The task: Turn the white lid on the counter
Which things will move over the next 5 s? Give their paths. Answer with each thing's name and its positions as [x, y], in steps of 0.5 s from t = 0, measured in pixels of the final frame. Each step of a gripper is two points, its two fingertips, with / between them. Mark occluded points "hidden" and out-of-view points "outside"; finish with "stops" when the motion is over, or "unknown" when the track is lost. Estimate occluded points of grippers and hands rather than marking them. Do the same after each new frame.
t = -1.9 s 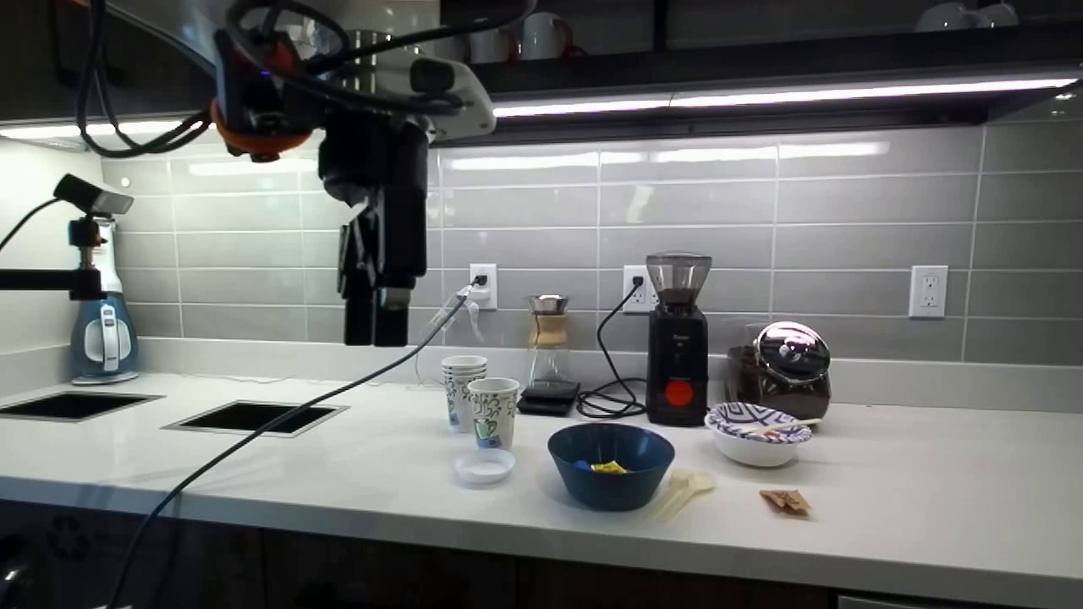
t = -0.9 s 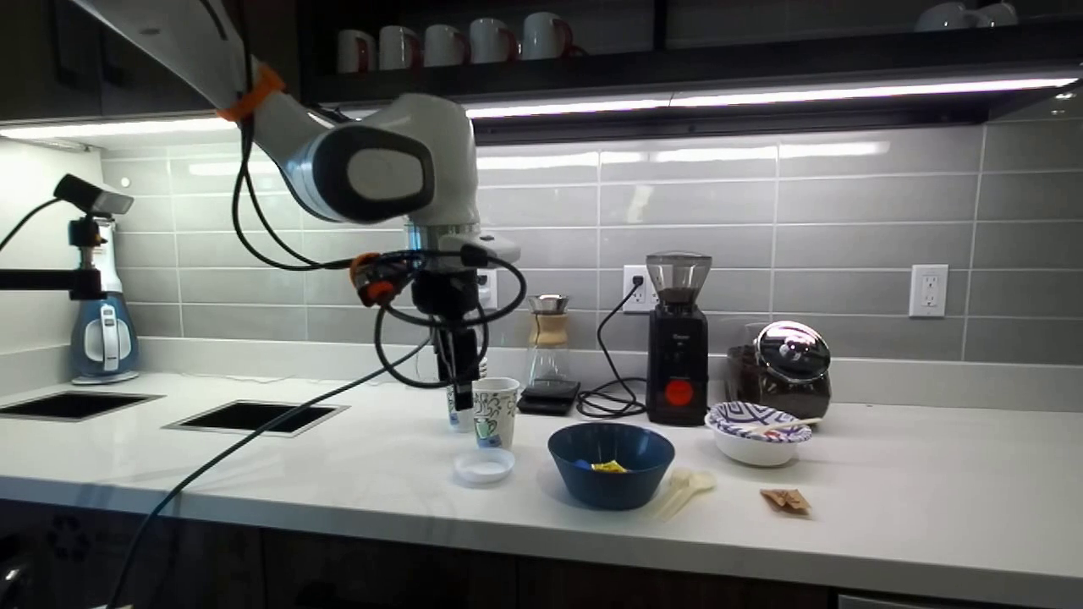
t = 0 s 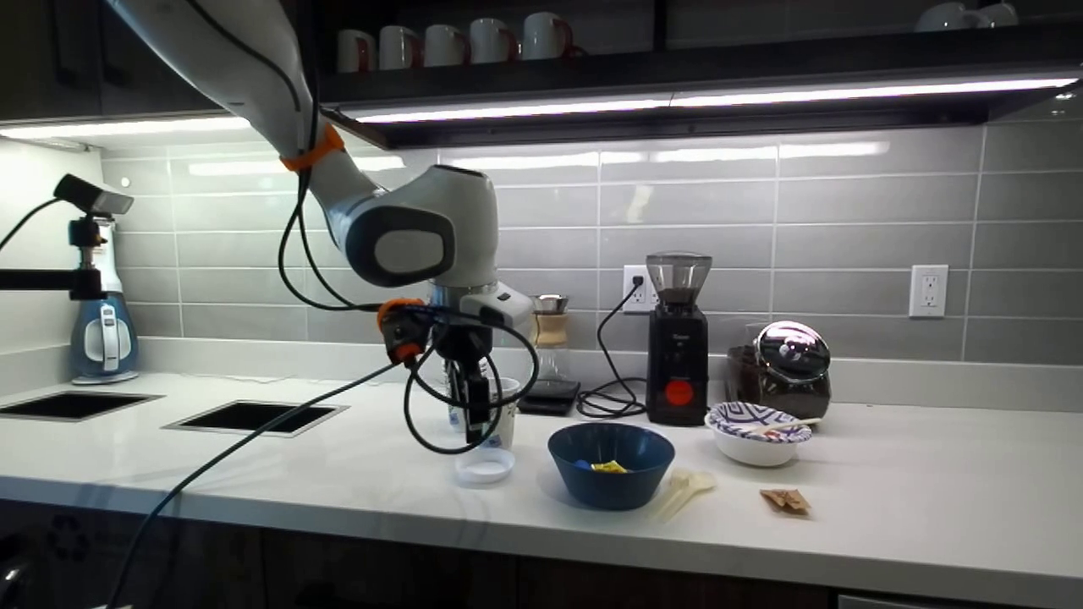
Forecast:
gripper: [474, 438]/[460, 405] [474, 461]/[455, 424] [486, 461]/[467, 423] [489, 474]/[470, 435] [492, 475]/[473, 436] [495, 468]/[476, 430] [494, 469]/[476, 431] [494, 472]/[476, 435] [491, 481]/[473, 444] [494, 488]/[476, 449] [498, 493]/[481, 455]

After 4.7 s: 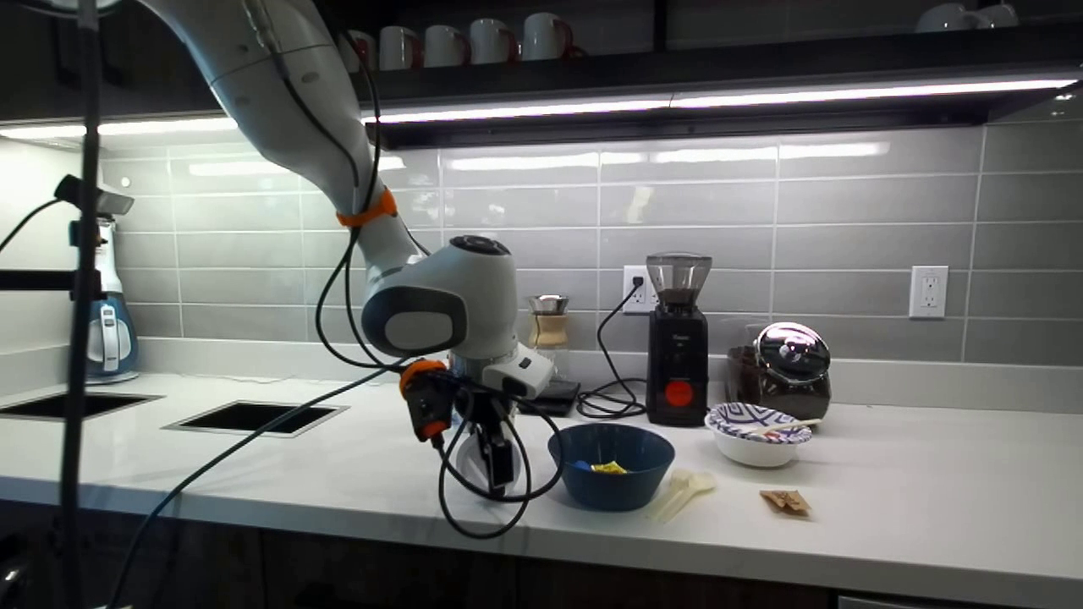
gripper: [495, 492]/[478, 452] [499, 490]/[486, 461] [497, 477]/[489, 459] [489, 458]/[481, 438] [482, 450]/[477, 436] [486, 467]/[472, 432] [485, 476]/[468, 436] [486, 474]/[469, 434] [485, 476]/[471, 435] [490, 476]/[475, 433] [488, 485]/[473, 441]

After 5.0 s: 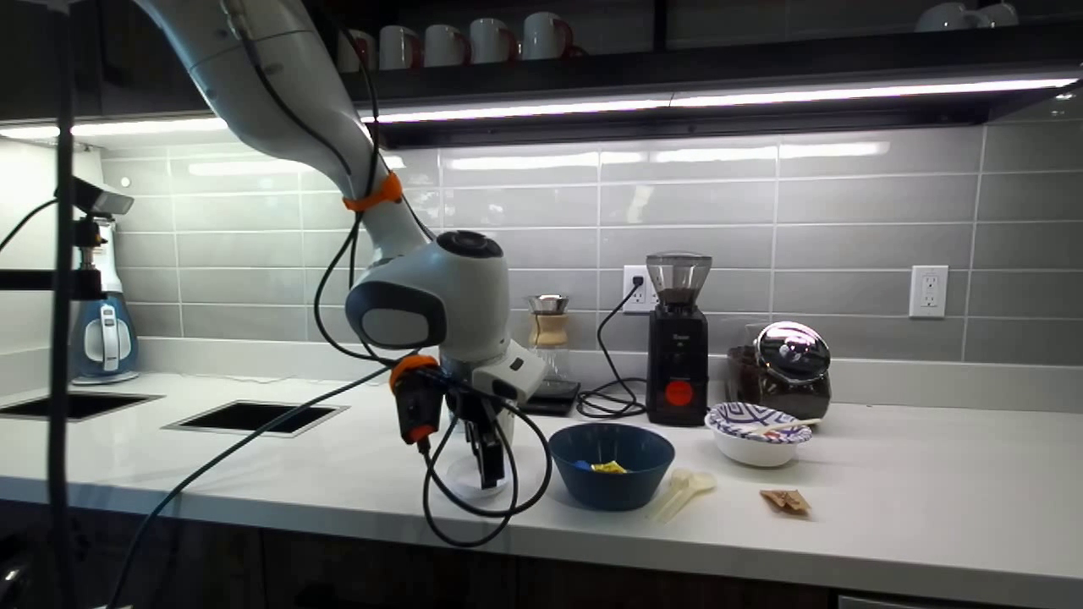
white plastic lid: [479, 475] [480, 474] [485, 472] [490, 475] [494, 472] [474, 462] [450, 450] [426, 439] [425, 454] [426, 462] [426, 464]
gripper: [488, 485]/[473, 441] [493, 490]/[479, 446] [497, 494]/[483, 448] [500, 500]/[489, 452] [500, 494]/[494, 461] [500, 472]/[498, 466] [472, 445]/[471, 442] [433, 438]/[432, 434] [426, 456]/[423, 433] [430, 471]/[423, 426] [446, 478]/[429, 430]

